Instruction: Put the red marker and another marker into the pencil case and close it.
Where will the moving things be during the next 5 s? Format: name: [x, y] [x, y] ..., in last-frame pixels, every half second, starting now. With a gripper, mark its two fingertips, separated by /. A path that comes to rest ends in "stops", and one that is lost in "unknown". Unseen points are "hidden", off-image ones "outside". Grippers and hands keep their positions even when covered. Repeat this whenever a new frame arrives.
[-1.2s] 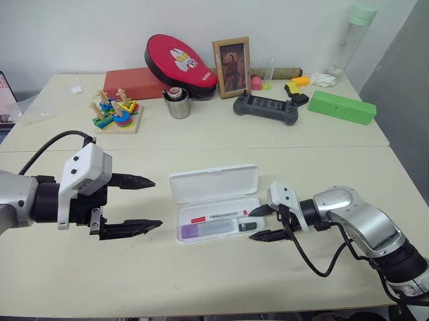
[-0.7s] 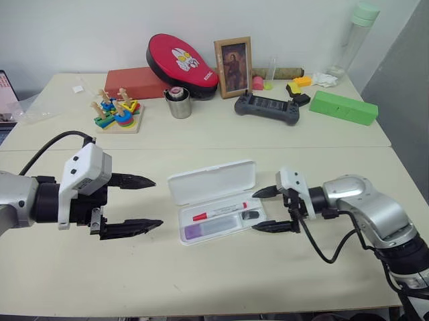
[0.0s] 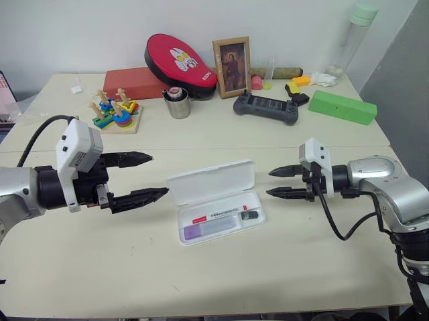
translucent white pencil case: [216, 203] [216, 203] [216, 203] [216, 203] [216, 203] [216, 203] [217, 207] [220, 216] [221, 217] stops
left gripper: [153, 158]/[169, 189] [150, 157]/[166, 184] [147, 156]/[162, 178] [147, 156]/[161, 171] [165, 160]/[173, 171] [182, 164]/[185, 171] [195, 174]/[197, 180] [207, 189]/[208, 197] [214, 201]/[214, 208] [221, 212]/[221, 219] [209, 204]/[210, 211]
right gripper: [268, 174]/[266, 192] [269, 177]/[267, 188] [269, 179]/[268, 185] [270, 181]/[270, 183] [272, 183]/[272, 185] [273, 184]/[273, 187] [278, 193]/[278, 195] [286, 206]/[287, 209] [287, 206]/[287, 209] [287, 207]/[287, 209] [285, 204]/[285, 207]

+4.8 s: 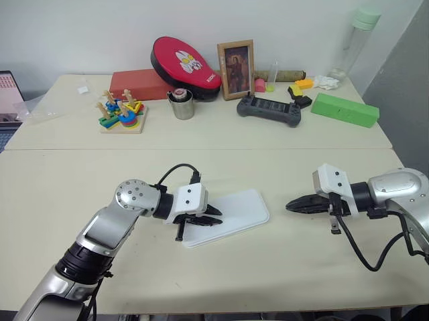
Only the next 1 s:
left gripper: [223, 214]/[223, 221] [189, 190]/[192, 197] [140, 196]/[146, 199]
right gripper: [286, 206]/[286, 209] [284, 200]/[284, 203] [305, 185]/[305, 187]

